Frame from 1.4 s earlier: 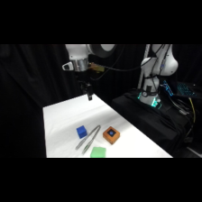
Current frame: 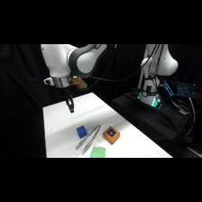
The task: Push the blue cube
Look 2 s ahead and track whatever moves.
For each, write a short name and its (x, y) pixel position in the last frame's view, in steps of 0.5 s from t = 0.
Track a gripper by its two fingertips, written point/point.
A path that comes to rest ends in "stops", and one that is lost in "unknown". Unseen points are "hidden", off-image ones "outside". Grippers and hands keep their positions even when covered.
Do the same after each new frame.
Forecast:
black robot gripper: (72, 112)/(71, 111) (75, 122)/(75, 121) (80, 128)/(79, 127) (80, 129)/(79, 128) (78, 122)/(78, 121)

